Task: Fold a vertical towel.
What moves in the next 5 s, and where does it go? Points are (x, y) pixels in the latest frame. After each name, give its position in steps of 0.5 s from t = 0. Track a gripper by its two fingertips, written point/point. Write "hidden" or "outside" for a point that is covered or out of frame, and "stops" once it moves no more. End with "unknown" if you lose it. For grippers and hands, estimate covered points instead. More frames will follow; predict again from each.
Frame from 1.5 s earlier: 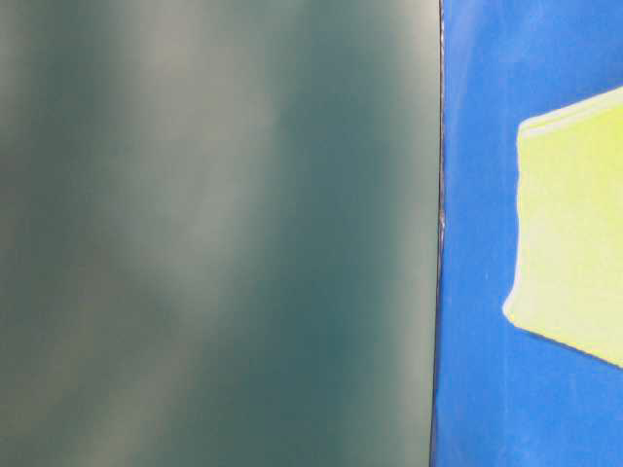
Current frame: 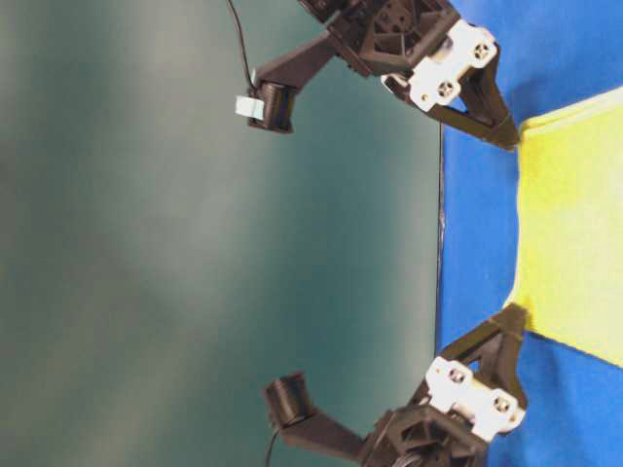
yellow towel: (574, 228) (574, 228) (574, 228) (556, 215) (539, 210) (521, 205) (559, 192) (596, 183) (596, 189) stops
left gripper: (524, 311)/(513, 306) (523, 294)/(516, 290) (523, 291)/(518, 288) (481, 286)/(477, 283) (449, 286)/(444, 283) (414, 289)/(407, 285) (524, 299)/(515, 295) (621, 312)/(618, 304) (621, 332)/(621, 313) (621, 381)/(615, 341) outside
right gripper: (517, 143)/(511, 148) (532, 149)/(527, 153) (533, 149)/(528, 154) (491, 145)/(486, 149) (452, 143)/(447, 148) (415, 116)/(409, 121) (516, 78)/(509, 85) (613, 56)/(607, 67) (621, 33)/(621, 50) (621, 0)/(621, 16) outside

